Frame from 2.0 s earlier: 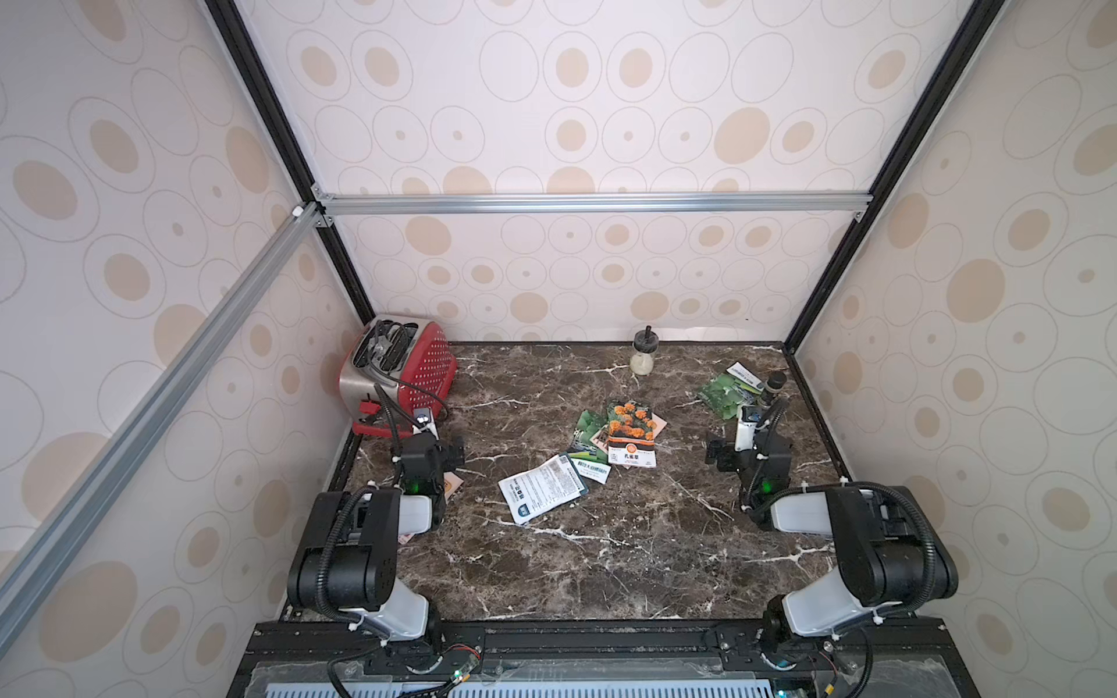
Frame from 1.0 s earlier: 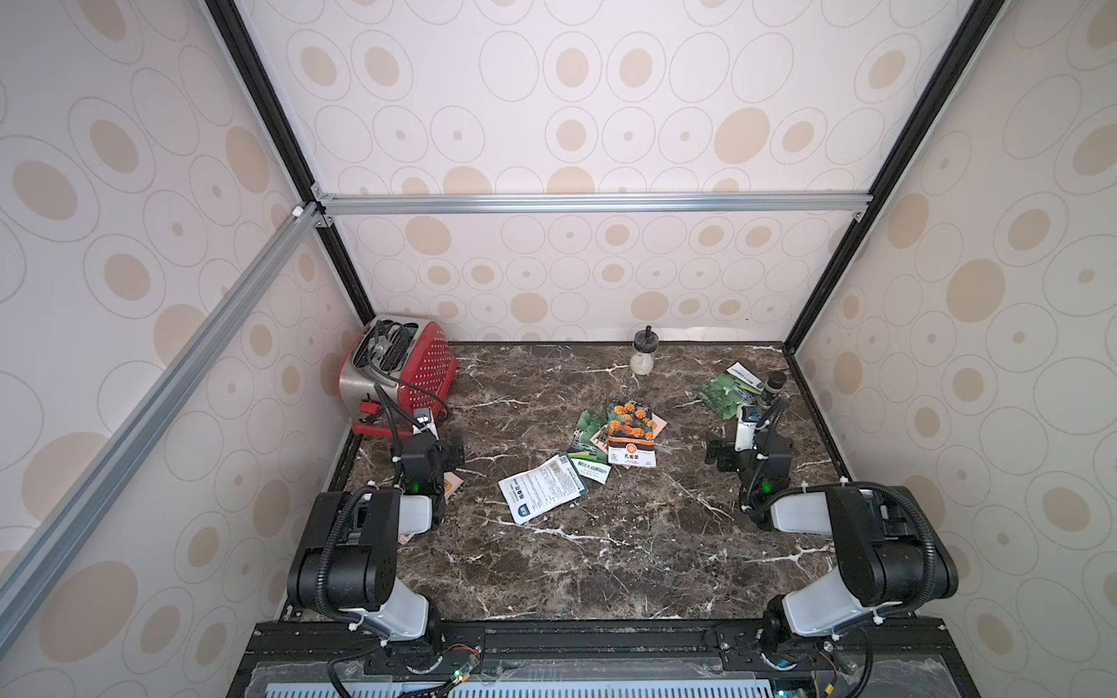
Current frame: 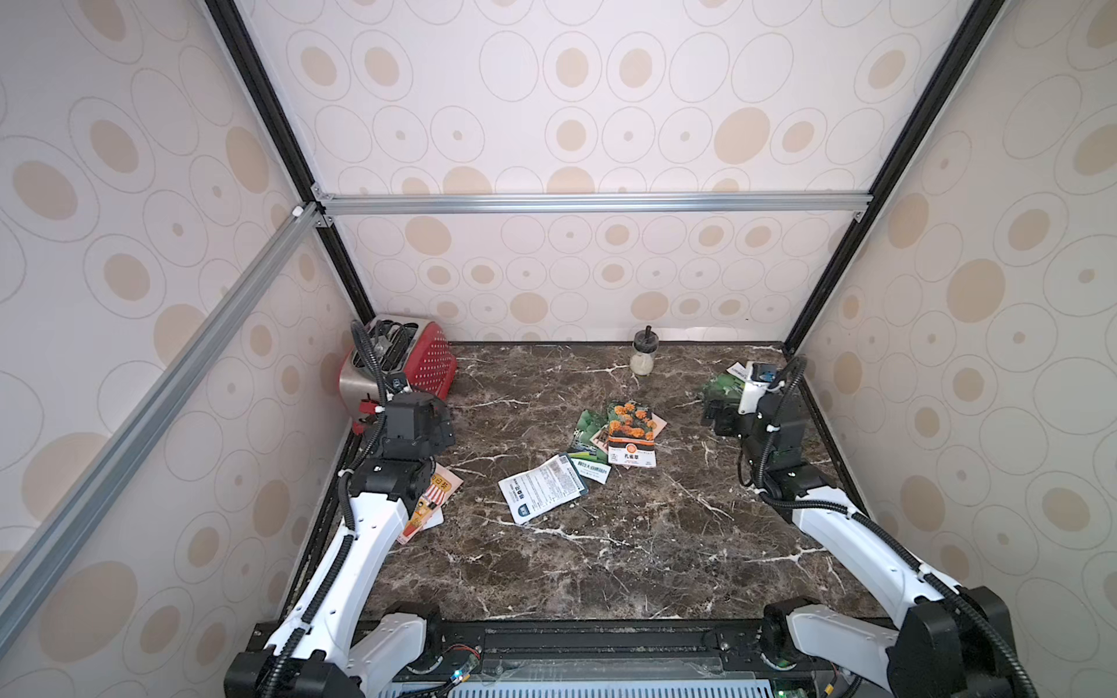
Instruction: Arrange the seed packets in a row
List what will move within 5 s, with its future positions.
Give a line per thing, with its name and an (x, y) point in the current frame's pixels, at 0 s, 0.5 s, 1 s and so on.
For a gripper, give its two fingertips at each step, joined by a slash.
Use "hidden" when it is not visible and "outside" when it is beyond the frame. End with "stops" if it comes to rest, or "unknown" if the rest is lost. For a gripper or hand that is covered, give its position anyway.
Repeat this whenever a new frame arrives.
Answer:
orange striped seed packet: (422, 501) hidden hidden hidden (515, 454) (524, 447) (536, 439) (549, 430) stops
purple flower seed packet: (398, 517) (398, 517) (398, 517) (398, 517) (398, 517) (398, 517) (398, 517) (398, 517) (398, 517) (401, 517) (423, 514)
robot's left gripper: (384, 429)/(436, 416) (406, 501)/(453, 482) (418, 499)/(461, 478) (443, 496)/(479, 480) (491, 460)/(525, 450) (578, 425)/(614, 424) (473, 445)/(515, 435) (428, 522)/(470, 501) (432, 507)/(472, 487) (439, 510)/(475, 489) (467, 479)/(498, 459)
robot's right gripper: (710, 390)/(756, 393) (615, 441)/(652, 430) (612, 448)/(646, 435) (617, 449)/(652, 436) (630, 444)/(666, 432) (660, 429)/(702, 422) (649, 435)/(688, 426) (634, 441)/(669, 431) stops

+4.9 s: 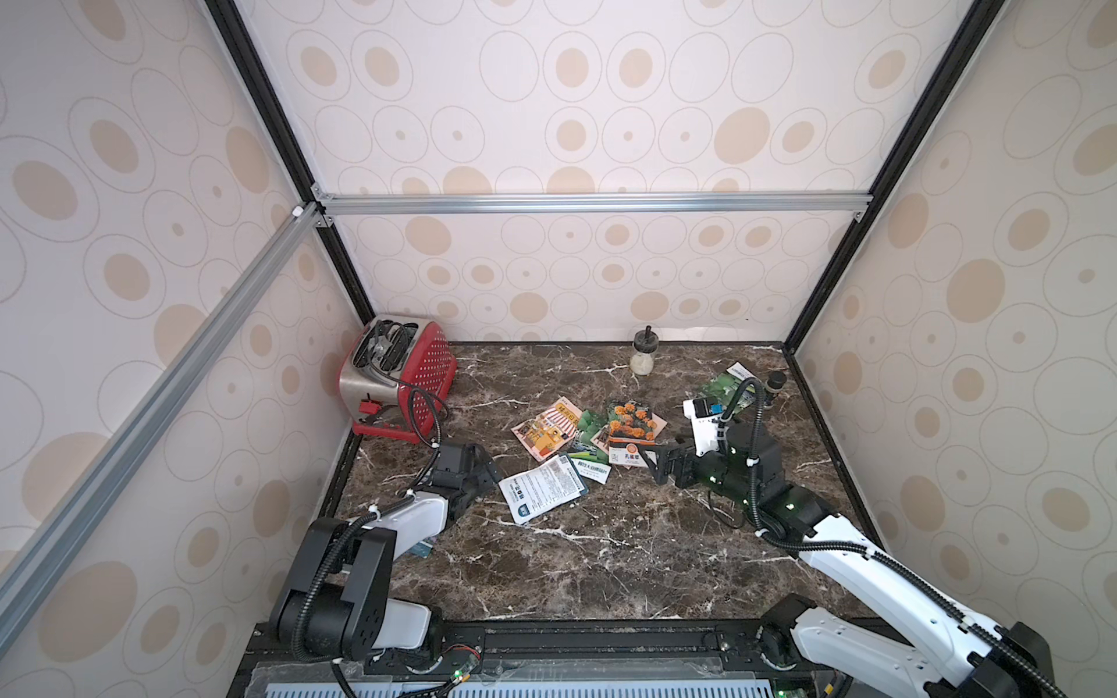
purple flower seed packet: (414, 520) (461, 489) (461, 489) (461, 489) (461, 489) (461, 489) (460, 489) (456, 492) (446, 491) stops
robot's left gripper: (462, 486)/(493, 466) (485, 448)/(515, 430) (452, 446)/(492, 428) (463, 504)/(501, 492) (494, 501)/(529, 494) (489, 507)/(524, 500) (478, 505)/(514, 498) (483, 495)/(519, 487) (473, 488)/(510, 479) (497, 470)/(531, 465) (501, 481)/(529, 477)
robot's right gripper: (639, 447)/(674, 436) (641, 447)/(677, 436) (638, 451)/(674, 441) (629, 458)/(663, 448) (628, 459)/(662, 449) (628, 459)/(662, 449) (628, 459)/(662, 449) (629, 458)/(664, 448) (629, 459)/(663, 449) (606, 473)/(632, 470) (590, 486)/(606, 489)

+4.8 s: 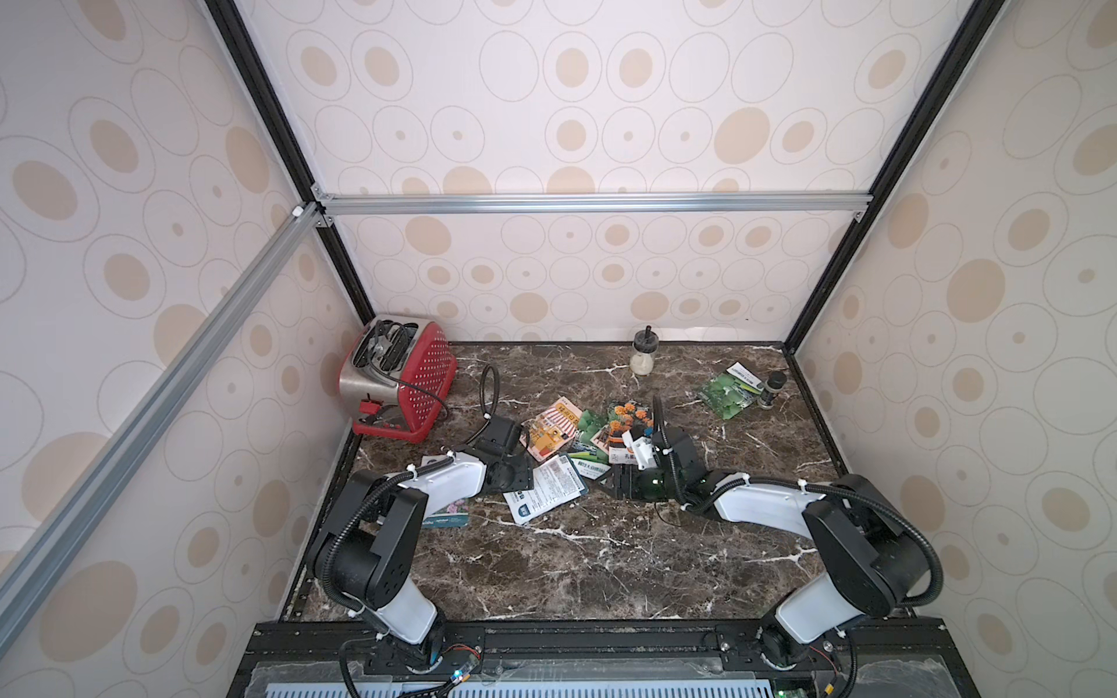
purple flower seed packet with white back: (543, 489) (546, 489) (549, 489) (576, 448) (578, 434) (575, 431) (576, 430) (572, 433) (554, 436) (538, 441) (543, 437)
robot's left gripper: (500, 481)/(529, 477) (505, 477)/(531, 474) (505, 478)/(532, 474) (508, 414)/(544, 407) (530, 417)/(563, 403) (552, 414)/(578, 395) (550, 422)/(575, 402) (555, 423)/(570, 412) (551, 416)/(553, 416) (532, 437)/(533, 437) (541, 415)/(543, 415)
robot's right gripper: (594, 482)/(612, 484) (580, 487)/(593, 491) (577, 491)/(577, 491) (594, 450)/(594, 450) (605, 452)/(605, 452) (594, 456)/(594, 456) (594, 448)/(594, 448) (584, 451)/(584, 451) (578, 474)/(603, 449) (603, 441)/(637, 414) (591, 413)/(602, 420)

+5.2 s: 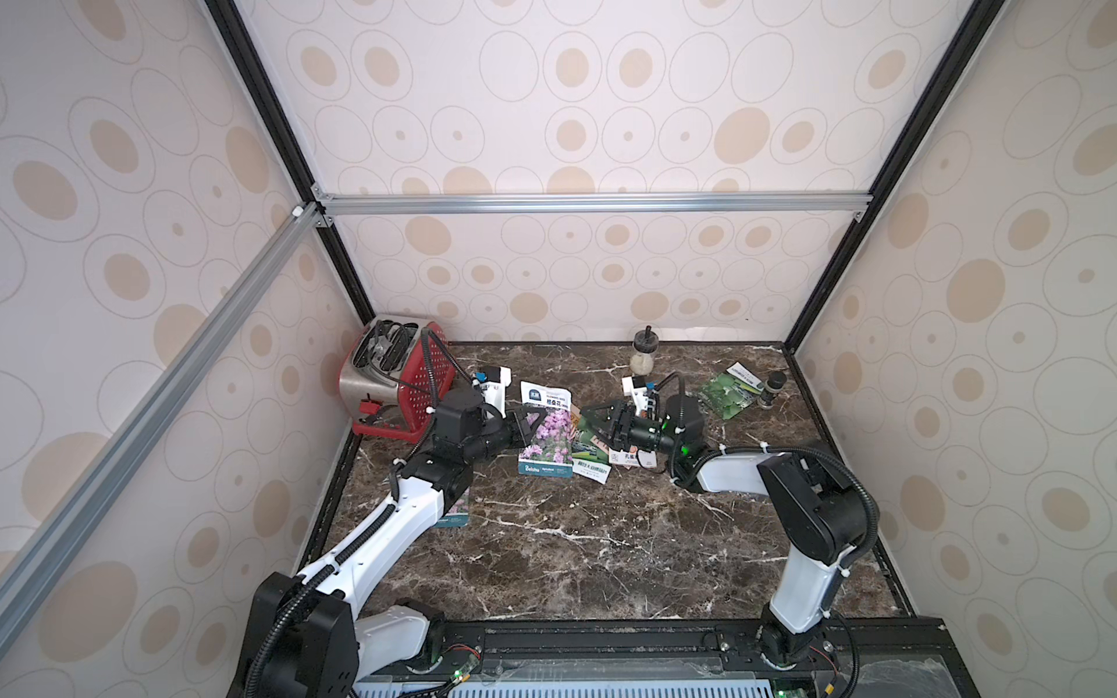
purple flower seed packet with white back: (546, 431) (548, 428) (555, 452) (532, 485) (510, 481) (503, 486) stops
robot's left gripper: (544, 413)/(545, 413) (545, 411)/(546, 411) (492, 418)/(526, 408) (451, 429)/(492, 414) (443, 452)/(483, 436) (439, 457)/(479, 439) (436, 457)/(478, 439) (472, 460)/(509, 447) (502, 478)/(535, 467) (507, 485)/(539, 472) (497, 483)/(529, 471)
robot's right gripper: (581, 413)/(585, 424) (557, 419)/(557, 421) (565, 441)/(565, 441) (541, 469)/(542, 469) (520, 467)/(521, 467) (507, 472)/(517, 473) (508, 472)/(534, 474) (566, 421)/(589, 427) (601, 419)/(622, 425) (606, 428)/(627, 433) (607, 430)/(628, 436)

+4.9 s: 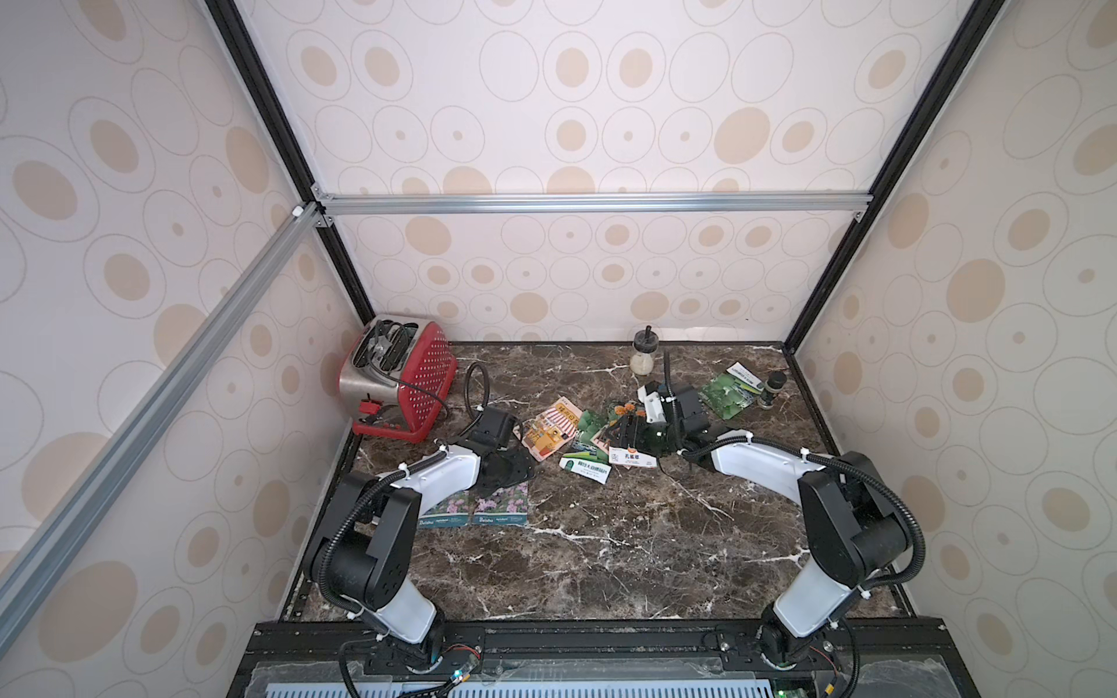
orange striped seed packet: (552, 429) (552, 429) (553, 429) (600, 430) (640, 431) (640, 431) (640, 431) (640, 431) (640, 432) stops
green vegetable seed packet: (593, 447) (593, 447) (593, 447) (633, 455) (667, 463) (667, 464) (667, 464) (667, 464) (667, 464) (671, 469) (676, 475)
orange marigold seed packet: (632, 433) (632, 433) (632, 433) (677, 450) (716, 465) (719, 468) stops
pink-edged seed packet: (628, 431) (628, 431) (628, 431) (669, 447) (705, 461) stops
robot's left gripper: (498, 484)/(531, 471) (506, 447)/(541, 437) (540, 426)/(572, 423) (579, 422)/(610, 421) (632, 423)/(661, 421) (614, 408)/(645, 405) (605, 415)/(635, 419) (596, 416)/(627, 421) (604, 418)/(630, 422) (614, 429)/(627, 431) (621, 439)/(621, 439)
robot's right gripper: (607, 431)/(628, 436) (612, 427)/(634, 433) (645, 418)/(666, 425) (670, 421)/(692, 429) (688, 425)/(711, 435) (681, 435)/(703, 445) (680, 436)/(700, 447) (669, 419)/(685, 430) (653, 404)/(667, 414) stops

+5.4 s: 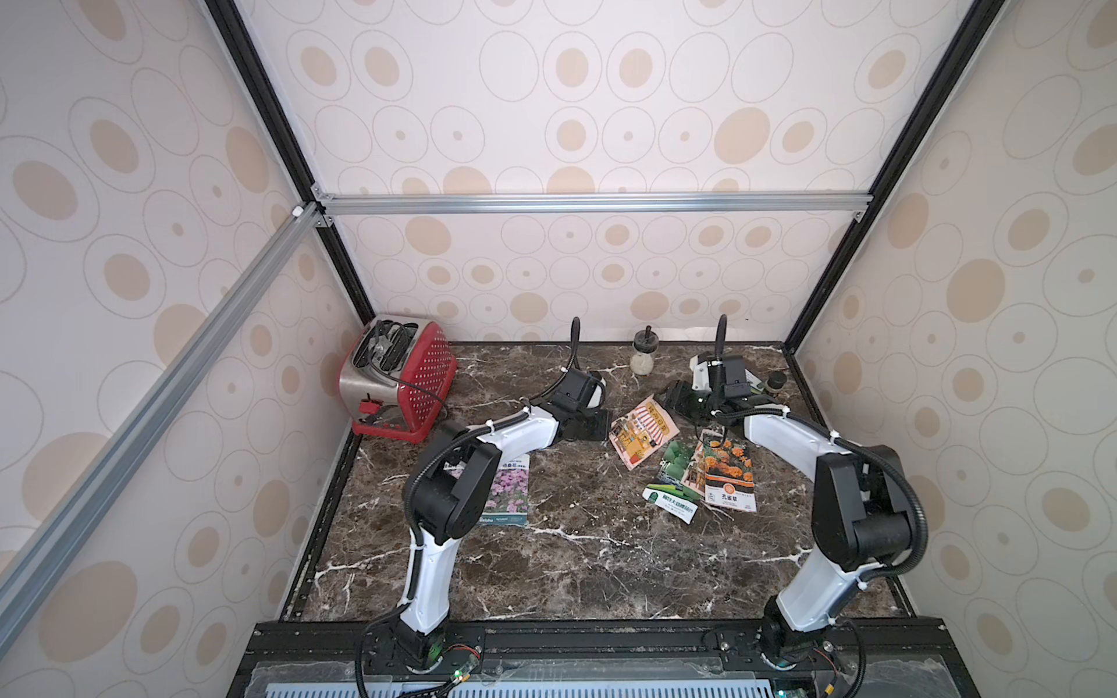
orange striped seed packet: (642, 431) (590, 429) (571, 438) (560, 442) (559, 440) (559, 444) (562, 461) (576, 489) (576, 492) (570, 490) (563, 488)
robot's left gripper: (607, 428)/(608, 428) (558, 431)/(559, 431) (539, 455)/(539, 454) (542, 449)/(543, 448) (547, 446)/(547, 445) (544, 456)/(544, 456) (541, 471)/(542, 470) (538, 493)/(553, 484) (522, 494)/(546, 480) (514, 490)/(539, 476) (507, 487)/(531, 472)
robot's right gripper: (655, 394)/(672, 403) (656, 412)/(674, 420) (615, 438)/(631, 447) (595, 450)/(607, 466) (571, 451)/(579, 468) (572, 461)/(572, 461) (587, 466)/(587, 466) (598, 496)/(598, 496) (600, 500)/(600, 500) (589, 499)/(589, 499) (584, 498)/(584, 498)

